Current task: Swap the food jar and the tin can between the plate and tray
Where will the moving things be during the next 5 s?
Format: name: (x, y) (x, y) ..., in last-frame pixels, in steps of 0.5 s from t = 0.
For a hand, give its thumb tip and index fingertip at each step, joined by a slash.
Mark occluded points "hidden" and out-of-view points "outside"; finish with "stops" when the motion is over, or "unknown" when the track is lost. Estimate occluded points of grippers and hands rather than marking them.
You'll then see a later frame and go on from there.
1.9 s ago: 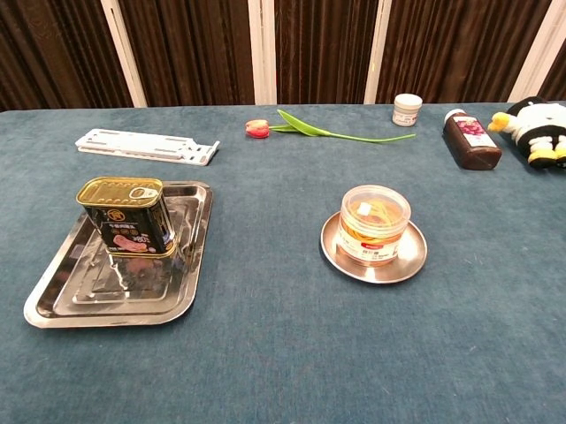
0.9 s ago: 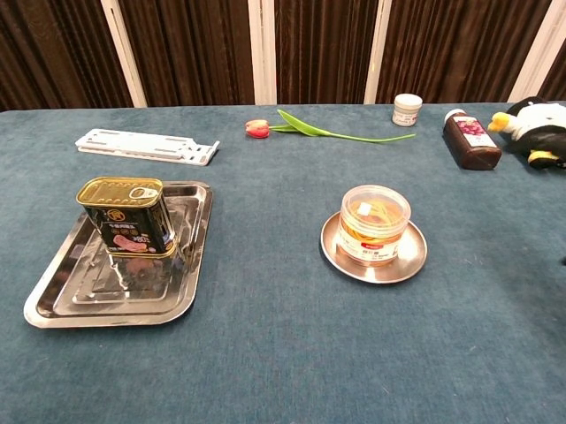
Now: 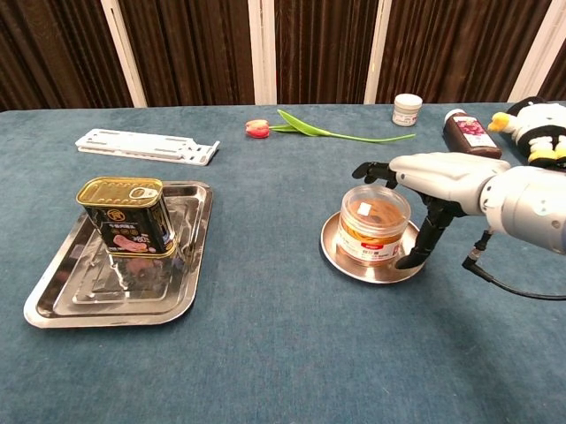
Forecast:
clear plastic jar with orange contents: (373, 225) (369, 220) (333, 204) (276, 196) (260, 204) stops
black tin can with gold lid: (129, 216) (129, 216) (129, 216) (129, 216) (129, 216) (129, 216) (129, 216) (129, 216) (144, 202) (205, 202) (257, 243)
left robot hand: outside outside outside outside outside outside (0, 199)/(47, 127) (102, 246)/(136, 178) (135, 215)/(154, 167) (196, 214)/(215, 160) (249, 259)/(269, 206)
right robot hand: (396, 266)/(353, 176) (382, 250)/(353, 178) (343, 231)/(324, 165) (284, 221)/(272, 158) (282, 207)/(263, 123) outside outside outside outside outside outside

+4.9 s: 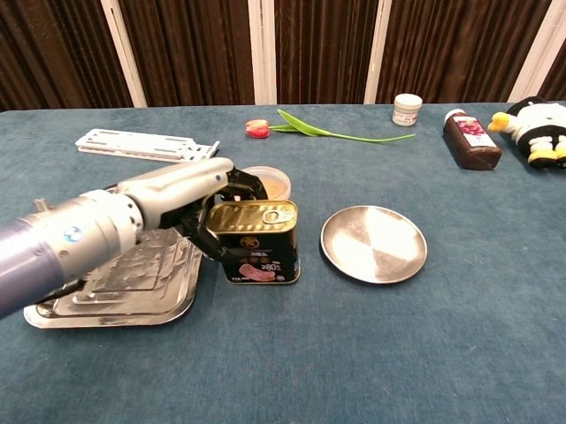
clear plastic jar with orange contents: (259, 203) (260, 202) (260, 202) (260, 202) (260, 202) (262, 203) (257, 191) (207, 149) (132, 175) (109, 216) (111, 220)
left robot hand: (249, 254)/(266, 204) (246, 283)/(279, 214) (248, 215)/(286, 139) (247, 184)/(269, 113) (243, 208)/(267, 138) (240, 219)/(269, 160) (241, 204)/(267, 162) (197, 161)/(215, 120) (119, 188)/(138, 143) (92, 227)/(119, 180) (88, 224)/(122, 143)

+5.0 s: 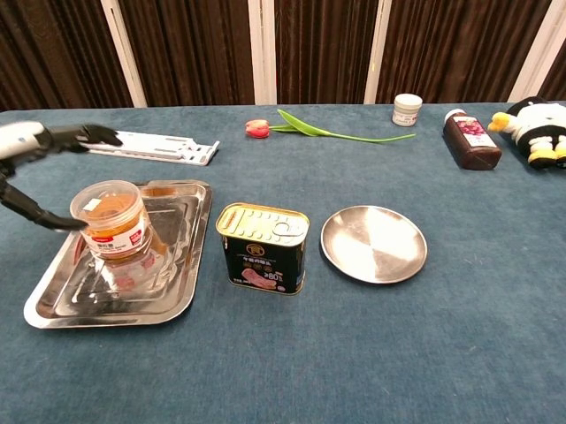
black tin can with gold lid: (263, 248) (263, 248) (263, 248) (263, 248) (263, 248) (263, 248) (269, 230) (329, 187) (363, 195) (376, 220) (379, 222)
right robot hand: outside outside (394, 284)/(360, 162) (284, 283)/(272, 181) (274, 263)/(278, 204) (261, 266)/(270, 210) (265, 245)/(279, 191) (323, 200)/(339, 148) (359, 206)/(371, 157) (373, 230)/(381, 182) (405, 224)/(398, 132)

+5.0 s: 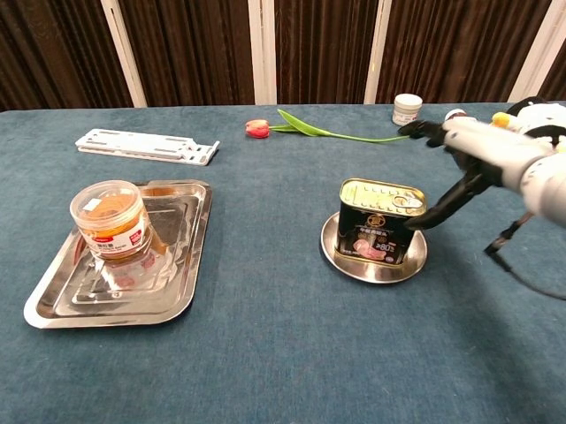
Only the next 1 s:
robot's right hand: (402, 177) outside outside

